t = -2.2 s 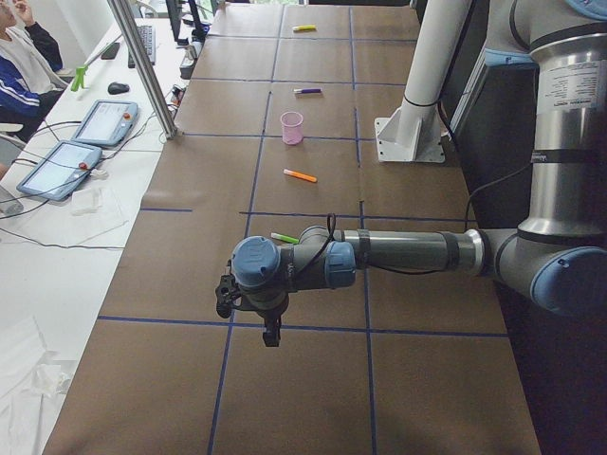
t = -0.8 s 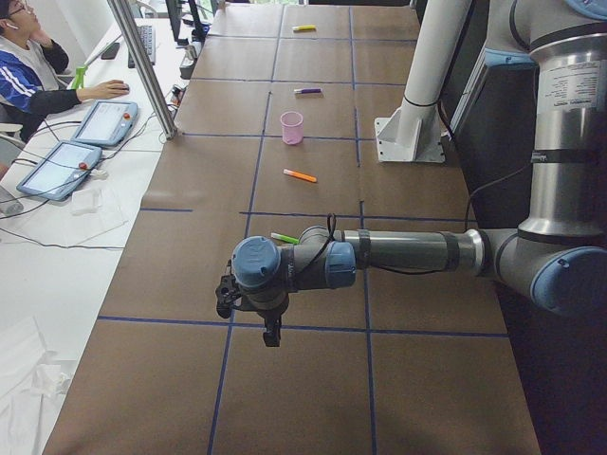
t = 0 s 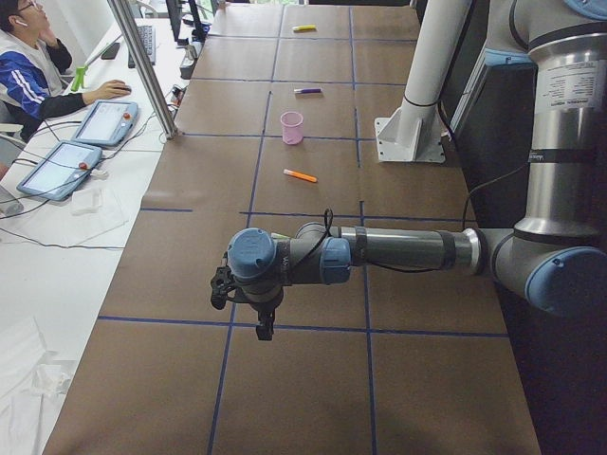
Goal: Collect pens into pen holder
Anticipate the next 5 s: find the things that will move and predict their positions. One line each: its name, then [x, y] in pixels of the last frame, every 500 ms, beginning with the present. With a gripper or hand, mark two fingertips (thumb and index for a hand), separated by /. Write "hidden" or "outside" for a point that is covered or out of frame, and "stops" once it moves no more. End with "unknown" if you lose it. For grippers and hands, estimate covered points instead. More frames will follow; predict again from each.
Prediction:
hand on the right: [40, 32]/[37, 23] [40, 32]/[37, 23] [41, 32]/[38, 23] [68, 32]/[69, 24] [96, 31]/[101, 25] [121, 30]/[129, 27] [133, 30]/[143, 27] stops
robot's left gripper: [269, 331]/[274, 295] [256, 299]/[269, 270] [246, 272]/[262, 247] [254, 252]/[266, 229] [270, 239]/[278, 218] [277, 240]/[284, 220] [276, 243]/[284, 224] [276, 246]/[283, 228] [277, 245]/[282, 231] [278, 242]/[282, 233] [279, 240]/[282, 233]

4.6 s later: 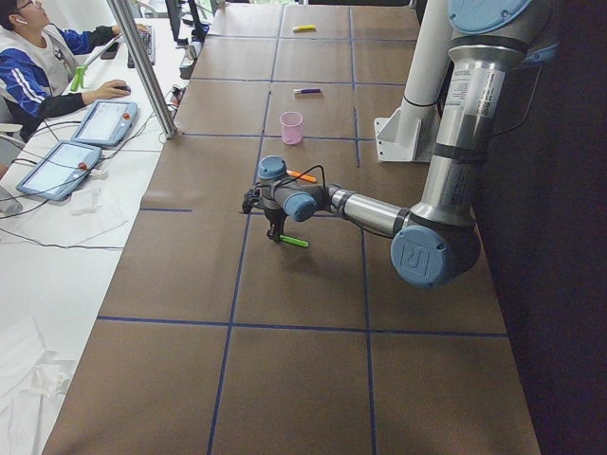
green pen: [290, 240] [291, 235] [292, 231] [287, 205] [278, 167] [269, 128] [278, 107] [283, 101] [282, 104] [283, 109] [286, 116]
hand on the right: [136, 29]/[148, 27] [136, 29]/[148, 27] [137, 29]/[149, 27] [133, 32]/[143, 31] [125, 36]/[134, 38] [116, 40]/[125, 44] [117, 36]/[126, 35] [117, 32]/[126, 29] [115, 30]/[124, 26] [101, 28]/[107, 22] [75, 24]/[76, 18]
robot's left gripper: [278, 242]/[282, 233] [279, 239]/[281, 233] [280, 235]/[281, 231] [275, 217]/[276, 213] [255, 165]/[257, 162] [253, 121]/[255, 118] [268, 91]/[270, 88] [268, 90]/[270, 86] [269, 95]/[271, 91] [272, 101]/[275, 98] [277, 105]/[279, 102]

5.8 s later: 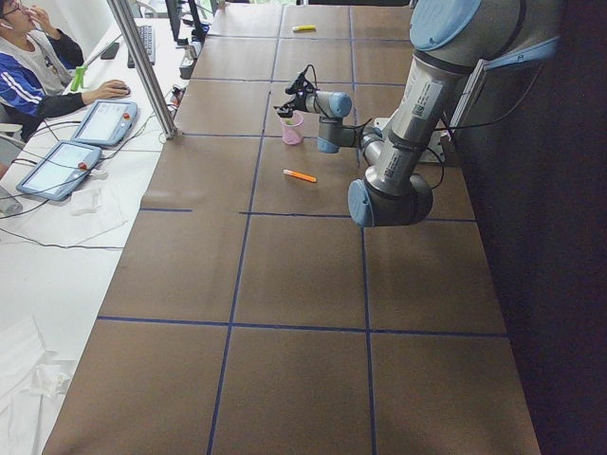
yellow pen: [304, 28] [304, 28] [304, 28] [304, 28] [304, 28] [304, 28] [304, 28] [304, 28] [304, 28] [300, 25] [291, 18]
hand on the left: [118, 85]/[130, 88] [60, 55]/[73, 60] [54, 67]/[65, 68] outside outside outside outside outside outside outside outside
hand on the right: [33, 19]/[27, 10] [23, 22]/[16, 13] [14, 23]/[7, 16] stops
robot's left gripper: [276, 107]/[287, 91] [269, 91]/[283, 74] [256, 109]/[270, 92] [256, 120]/[269, 103] [256, 123]/[269, 106] [256, 125]/[269, 108] [256, 126]/[269, 110] [255, 127]/[269, 110] [256, 127]/[269, 110] [256, 126]/[269, 110] [256, 137]/[268, 121]
robot's right gripper: [301, 7]/[302, 1] [303, 10]/[303, 4] [304, 15]/[302, 8] [303, 21]/[301, 14] [302, 26]/[299, 18] [302, 30]/[300, 22] [302, 32]/[300, 24] [302, 33]/[300, 26] [301, 32]/[301, 30] [302, 32]/[301, 30] [292, 26]/[292, 24]

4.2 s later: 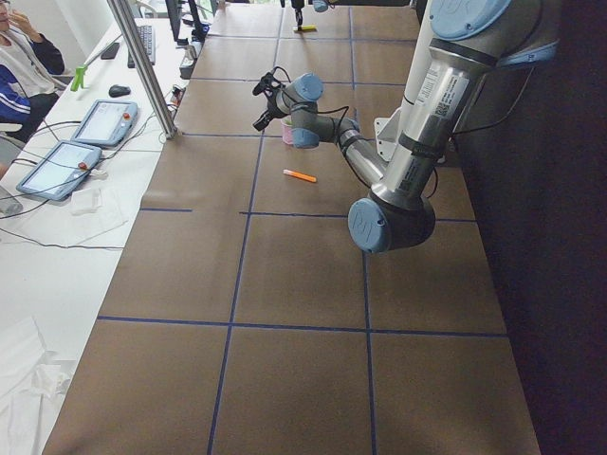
yellow pen: [304, 28] [295, 22] [286, 15] [279, 16] [275, 37] [271, 58] [279, 80] [284, 92] [288, 101] hidden hidden
robot's left gripper: [256, 126]/[269, 110] [255, 129]/[269, 112] [259, 148]/[271, 132] [269, 165]/[279, 148] [273, 175]/[282, 159] [277, 180]/[287, 164] [283, 179]/[291, 163] stops
robot's right gripper: [302, 32]/[301, 30] [299, 30]/[298, 28] [284, 20]/[283, 19] [272, 12]/[271, 11] [262, 31]/[261, 29] [262, 56]/[261, 55] [271, 77]/[269, 76] [279, 92]/[277, 91] [284, 101]/[282, 99] [284, 108]/[283, 106] [285, 112]/[282, 107]

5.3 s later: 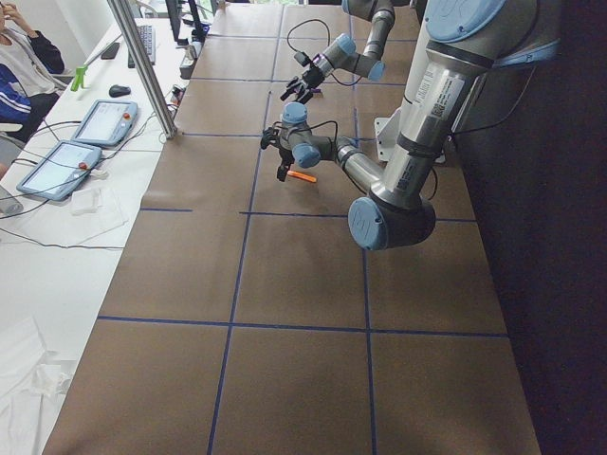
orange pen: [300, 175] [300, 175] [300, 175] [300, 175] [300, 175] [298, 167] [295, 151] [292, 136] [290, 120] [287, 106] [284, 103]
robot's left gripper: [283, 181]/[292, 164] [283, 179]/[292, 163] [286, 180]/[295, 164] [290, 181]/[298, 166] [292, 179]/[296, 170] [293, 176]/[294, 173] [291, 165]/[292, 162] [282, 131]/[284, 128] [276, 102]/[278, 98] [280, 97]/[282, 93] [277, 96]/[280, 92]
robot's right gripper: [289, 111]/[282, 102] [289, 98]/[281, 89] [283, 85]/[277, 76] [280, 76]/[276, 67] [280, 75]/[276, 66] [280, 75]/[276, 66] [281, 74]/[278, 66] [287, 72]/[285, 63] [293, 72]/[293, 63] stops

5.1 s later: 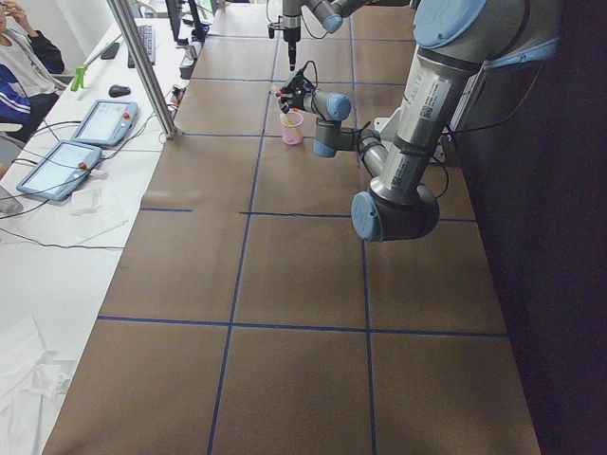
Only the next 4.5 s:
orange pen: [284, 102] [284, 106] [284, 110] [291, 120] [294, 124] stops
hand on the right: [10, 14]/[3, 5] [12, 15]/[4, 6] [13, 15]/[6, 8] [22, 10]/[18, 2] [21, 11]/[18, 2] [14, 15]/[8, 6] [12, 17]/[5, 9] stops
robot's left gripper: [278, 96]/[280, 93] [278, 98]/[281, 95] [277, 104]/[279, 101] [278, 105]/[283, 98] [280, 97]/[293, 79] [287, 81]/[300, 62] [289, 91]/[302, 73] [287, 95]/[300, 77] stops
robot's right gripper: [294, 73]/[294, 63] [294, 73]/[294, 64] [294, 73]/[294, 64] [294, 73]/[294, 64] [295, 76]/[295, 67] [293, 85]/[294, 75] [297, 94]/[297, 83] [300, 95]/[300, 84] [301, 96]/[301, 87] [301, 95]/[301, 91]

